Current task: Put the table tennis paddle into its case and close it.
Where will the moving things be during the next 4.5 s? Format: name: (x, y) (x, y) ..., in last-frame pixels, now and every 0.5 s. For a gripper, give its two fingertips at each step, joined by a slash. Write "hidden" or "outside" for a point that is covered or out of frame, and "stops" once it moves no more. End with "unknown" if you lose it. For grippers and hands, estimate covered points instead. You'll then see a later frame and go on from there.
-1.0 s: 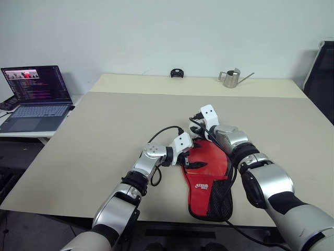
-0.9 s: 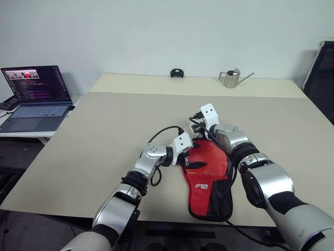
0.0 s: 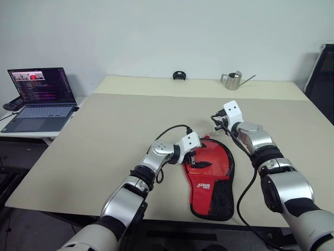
white plush zipper charm: (220, 125) (238, 137) (253, 149) (252, 183) (245, 215) (237, 240) (229, 241) (217, 238) (208, 238) (208, 236)
red and black paddle case: (210, 177) (211, 178) (211, 179) (213, 181) (213, 183) (214, 185) (215, 186) (215, 185) (212, 184) (212, 182)
left gripper: (207, 146)/(212, 164) (209, 147)/(214, 165) (208, 149)/(213, 166) (209, 150)/(215, 168) (210, 152)/(215, 170) (210, 154)/(216, 172) (211, 154)/(217, 172) (210, 154)/(216, 173) (202, 154)/(206, 174) (166, 141)/(175, 158)
right gripper: (216, 126)/(215, 129) (236, 136)/(234, 140) (250, 149)/(248, 152) (249, 181)/(248, 184) (241, 213)/(241, 218) (234, 238)/(233, 244) (227, 236)/(228, 244) (227, 215)/(229, 229) (235, 155)/(227, 173) (237, 134)/(229, 146)

